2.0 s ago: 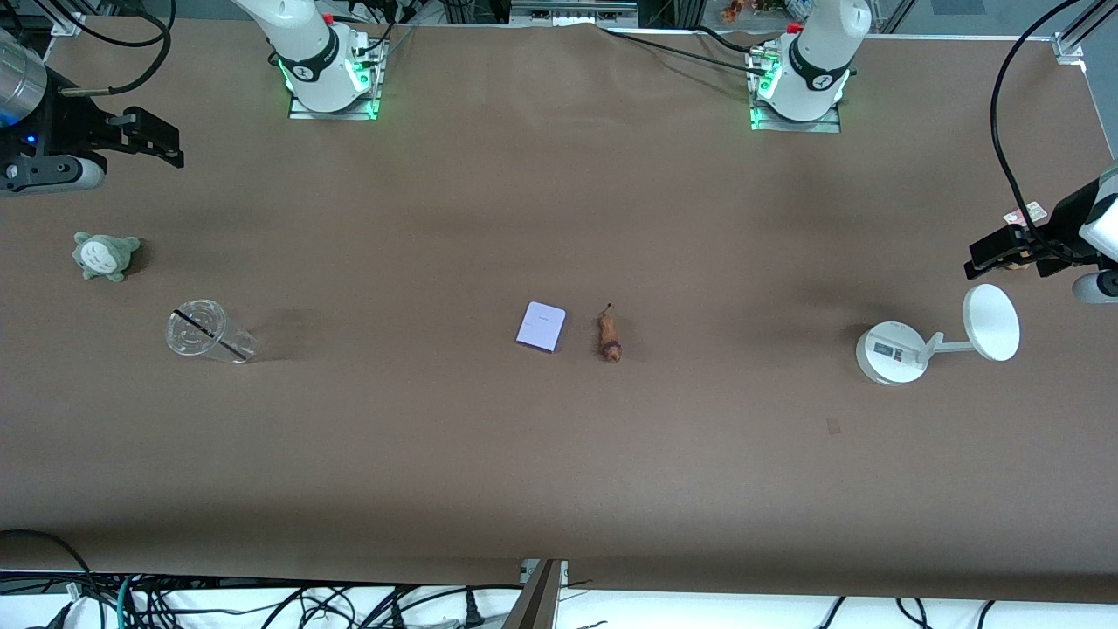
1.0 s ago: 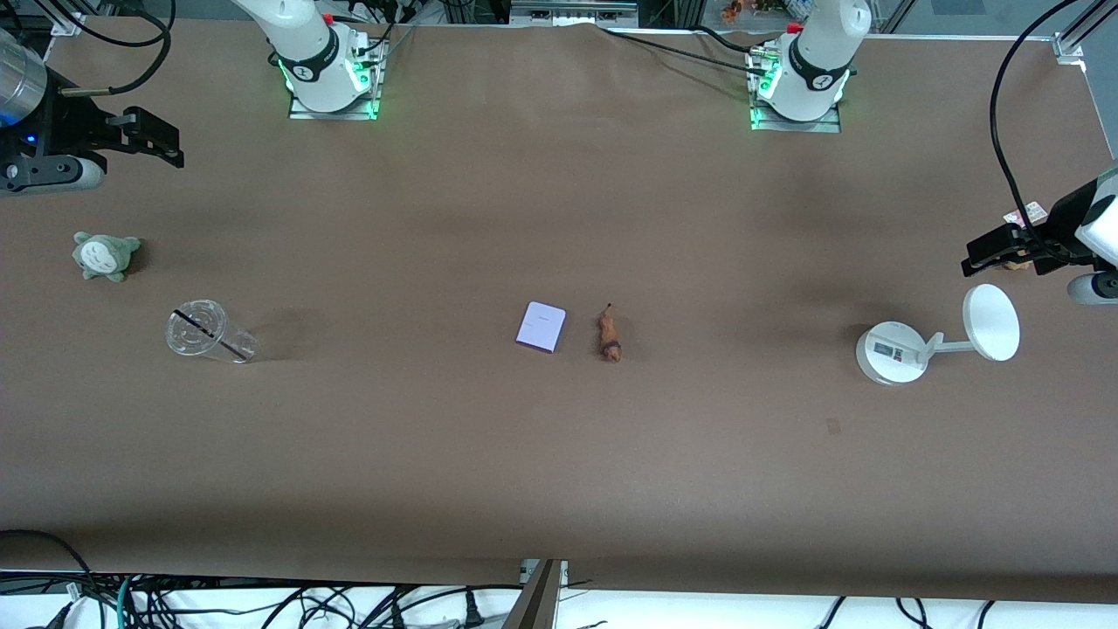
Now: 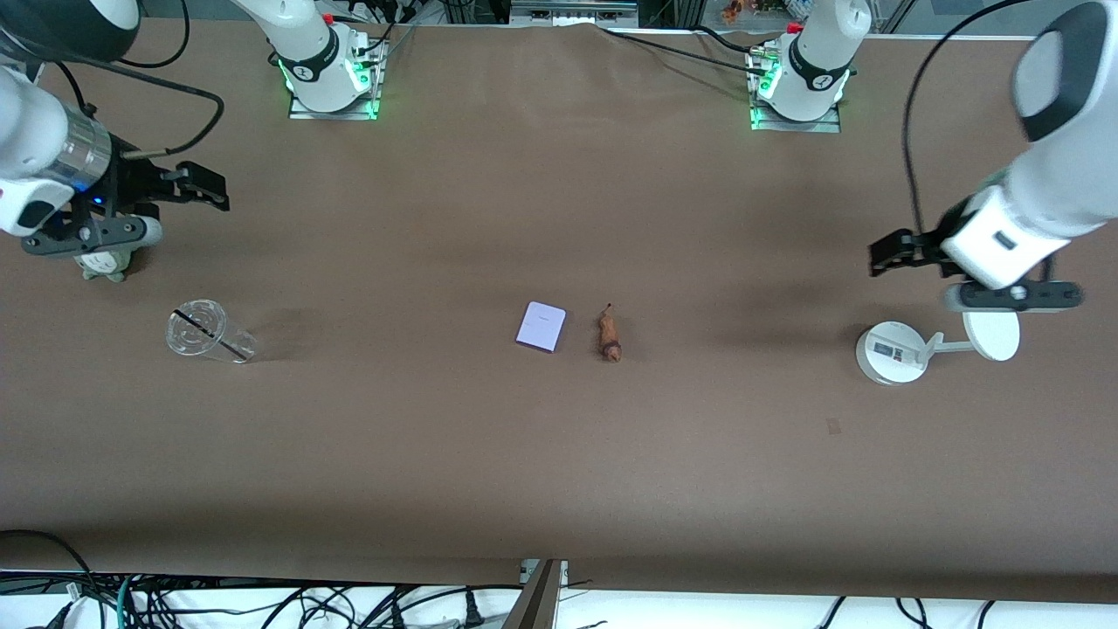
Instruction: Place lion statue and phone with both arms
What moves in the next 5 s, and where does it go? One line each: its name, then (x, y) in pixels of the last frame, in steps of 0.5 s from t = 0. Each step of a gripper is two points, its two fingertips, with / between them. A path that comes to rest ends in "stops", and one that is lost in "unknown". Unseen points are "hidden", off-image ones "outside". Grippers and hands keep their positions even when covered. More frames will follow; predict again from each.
brown lion statue: (610, 334) (610, 334) (610, 334) (610, 334) (610, 334) hidden hidden hidden hidden hidden (835, 349)
robot's left gripper: (870, 270)/(935, 270) (728, 308)/(785, 305) (617, 322)/(667, 316) (586, 322)/(632, 314) (588, 328)/(634, 322) (586, 338)/(630, 332) (598, 340)/(618, 338) (636, 363)/(654, 361) (756, 362)/(774, 361) (798, 352)/(816, 352) (828, 352)/(847, 353)
robot's right gripper: (162, 216)/(225, 207) (207, 237)/(268, 231) (224, 241)/(286, 236) (217, 242)/(280, 237) (217, 242)/(279, 238) (217, 242)/(279, 238) (217, 242)/(279, 238) (217, 242)/(279, 238) (260, 238)/(321, 244) (362, 259)/(418, 270) (439, 290)/(488, 305)

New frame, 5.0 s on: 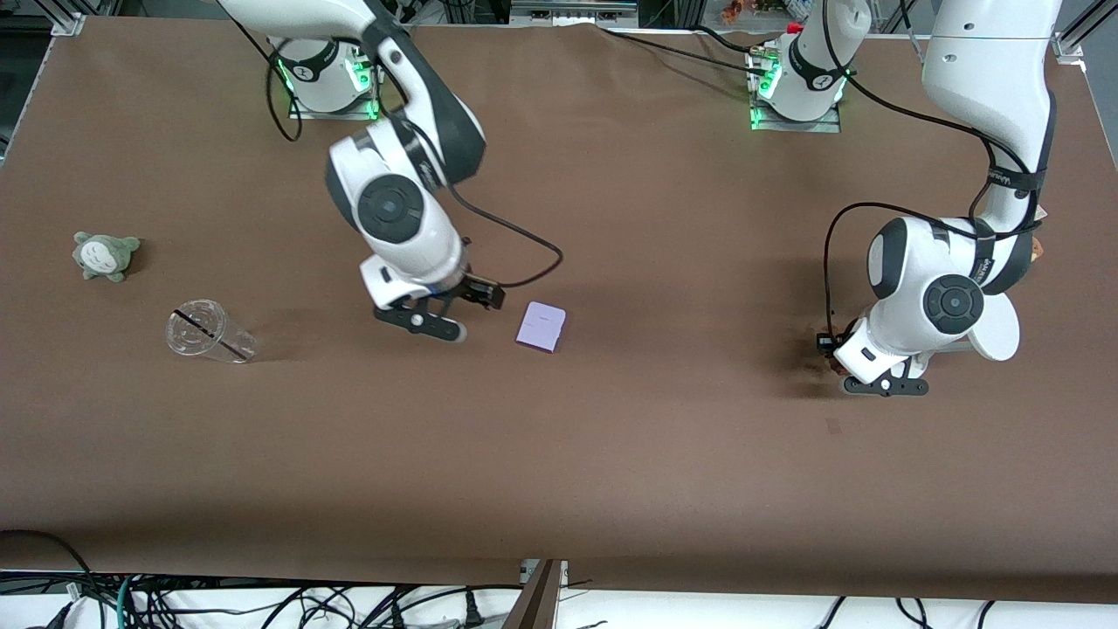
lavender folded phone: (542, 327) (542, 327) (542, 327) (542, 327) (542, 327) (542, 327) (531, 334) (447, 332) (372, 330) (348, 332) (324, 333)
robot's left gripper: (828, 352)/(847, 353) (829, 349)/(847, 349) (827, 353)/(844, 353) (820, 353)/(850, 353) (807, 341)/(855, 340) (803, 337)/(857, 334) (896, 334)/(959, 324) (983, 292)/(1049, 276) (962, 271)/(1030, 263) stops
robot's right gripper: (439, 290)/(488, 305) (475, 315)/(521, 330) (497, 323)/(541, 337) (516, 326)/(558, 339) (515, 330)/(557, 343) (518, 331)/(559, 343) (508, 338)/(545, 348) (434, 337)/(478, 341) (335, 344)/(382, 340) (297, 346)/(341, 338) (279, 340)/(320, 337)

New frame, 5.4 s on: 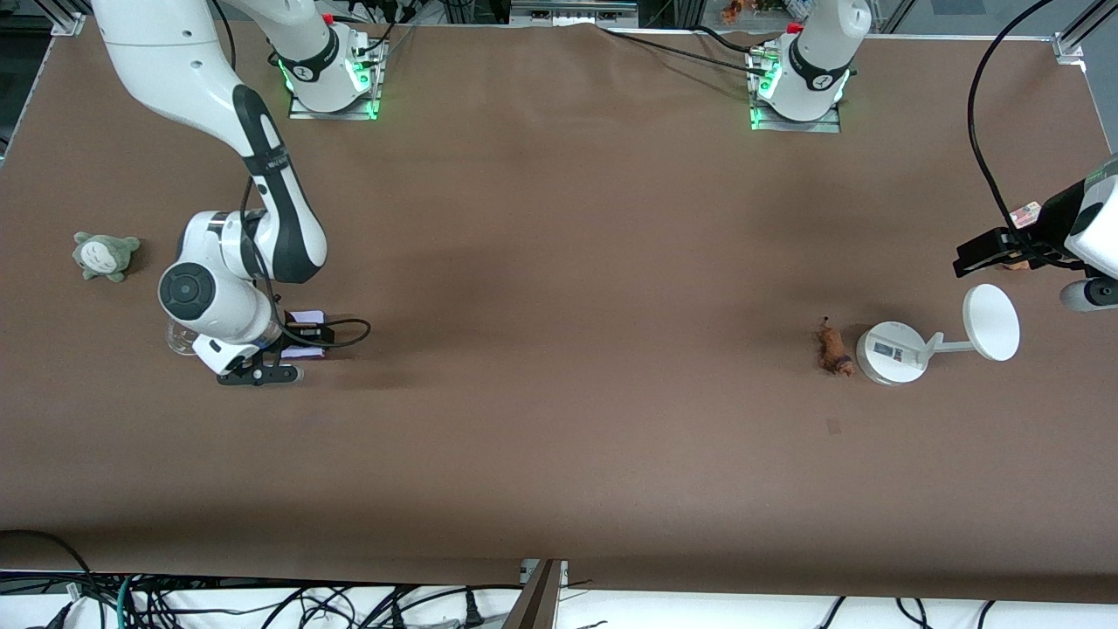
robot's right gripper: (283, 347)/(324, 345) (284, 353)/(324, 351) (282, 354)/(321, 352) (278, 354)/(318, 353) (271, 355)/(315, 353) (274, 356)/(318, 354) (264, 337)/(311, 334) (217, 278)/(274, 275) (172, 238)/(238, 234) (165, 232)/(231, 229) (144, 220)/(210, 218)

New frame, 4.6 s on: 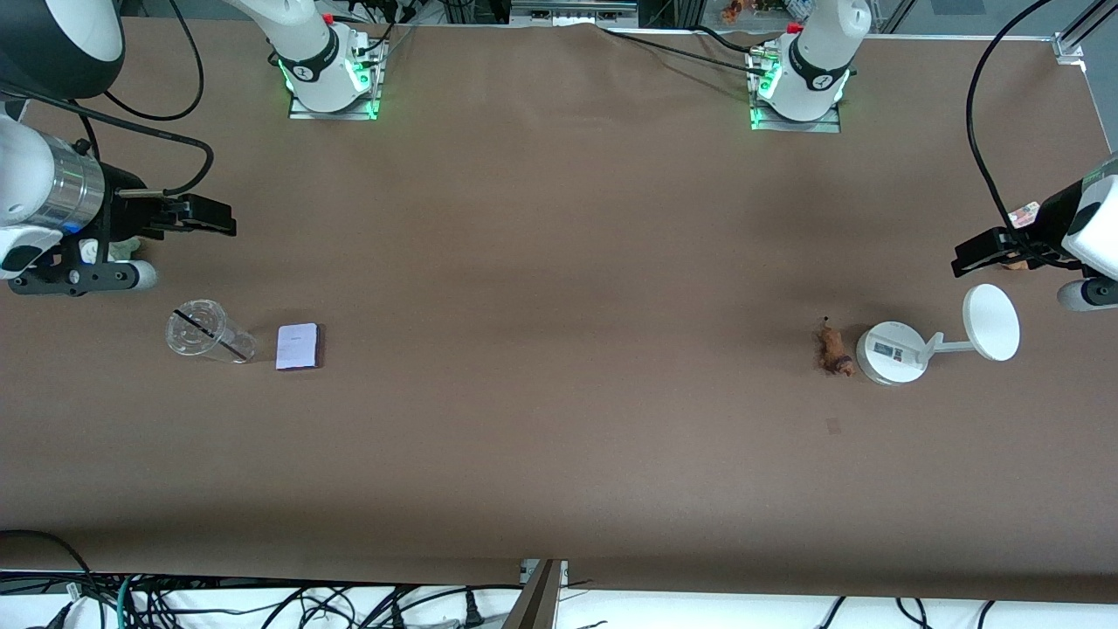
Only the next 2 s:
robot's right gripper: (165, 232)/(231, 228) (135, 217)/(201, 215) (103, 198)/(166, 198) (86, 154)/(157, 155) (99, 157)/(170, 157)

